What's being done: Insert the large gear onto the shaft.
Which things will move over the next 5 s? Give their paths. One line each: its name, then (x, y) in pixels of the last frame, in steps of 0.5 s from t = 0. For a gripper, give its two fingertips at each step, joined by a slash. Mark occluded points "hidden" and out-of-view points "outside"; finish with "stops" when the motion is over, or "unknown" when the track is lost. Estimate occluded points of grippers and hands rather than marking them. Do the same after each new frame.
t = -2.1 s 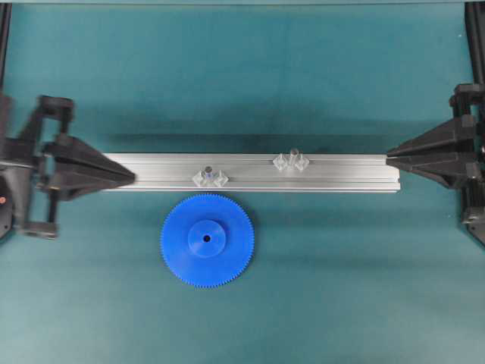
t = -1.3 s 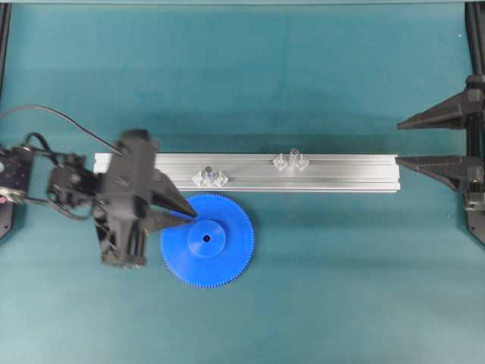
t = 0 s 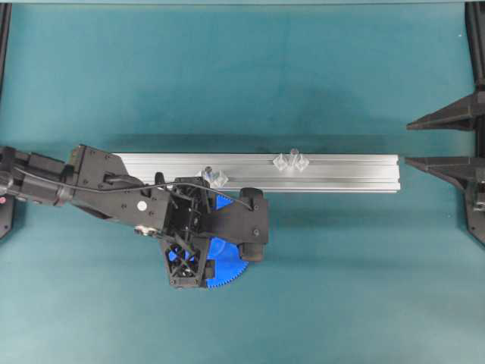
large blue gear: (207, 240) (207, 240) (207, 240) (207, 240) (207, 240) (207, 240) (207, 240) (207, 240) (209, 242) (211, 246) (213, 249)
robot's left gripper: (218, 219)/(215, 268) (216, 212)/(215, 260) (216, 212)/(215, 260) (221, 215)/(220, 264) (218, 219)/(216, 267) (212, 218)/(210, 266) (206, 218)/(203, 266) (208, 220)/(205, 268) (214, 223)/(212, 270) (213, 226)/(211, 267) (215, 227)/(211, 269)

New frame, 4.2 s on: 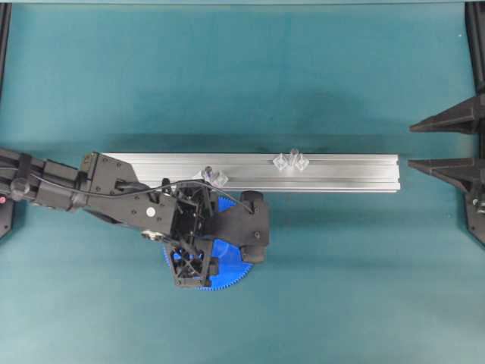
large blue gear: (211, 243) (212, 247) (216, 249) (243, 222) (277, 172) (294, 151) (297, 149) (299, 147) (302, 145) stops
robot's left gripper: (216, 226)/(214, 268) (213, 226)/(210, 267) (224, 227)/(220, 271) (247, 204)/(238, 250) (286, 143)/(275, 189) (309, 129)/(298, 172) (312, 125)/(301, 168) (306, 121)/(296, 163) (299, 121)/(289, 163) (307, 118)/(298, 160) (300, 119)/(290, 160)

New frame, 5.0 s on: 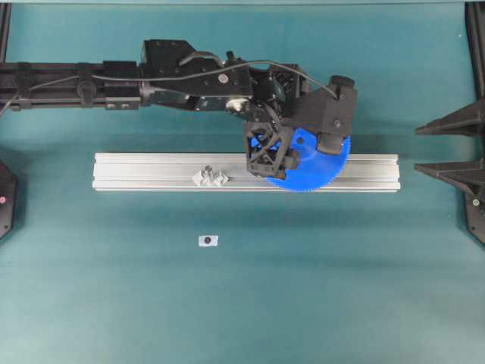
large blue gear: (300, 142) (298, 143) (298, 161) (299, 159) (300, 156) (296, 148) (296, 148) (296, 148) (296, 148) (295, 146) (293, 159)
robot's left gripper: (300, 118)/(291, 160) (296, 128)/(287, 169) (298, 146)/(288, 188) (296, 134)/(288, 176) (298, 129)/(289, 171) (297, 118)/(290, 160) (296, 119)/(289, 160) (295, 117)/(288, 163) (295, 114)/(288, 162) (304, 110)/(297, 159) (302, 117)/(293, 166)

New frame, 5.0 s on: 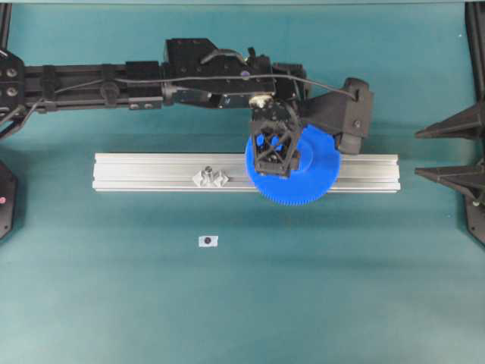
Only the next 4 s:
robot's left gripper: (302, 117)/(293, 166) (303, 108)/(295, 159) (273, 110)/(267, 163) (242, 109)/(238, 165) (211, 127)/(210, 181) (176, 132)/(175, 186) (160, 134)/(157, 189) (167, 135)/(164, 190) unknown
robot's right gripper: (419, 174)/(418, 131) (420, 173)/(419, 131) (421, 177)/(420, 135) (421, 181)/(421, 140) (424, 181)/(424, 141) stops

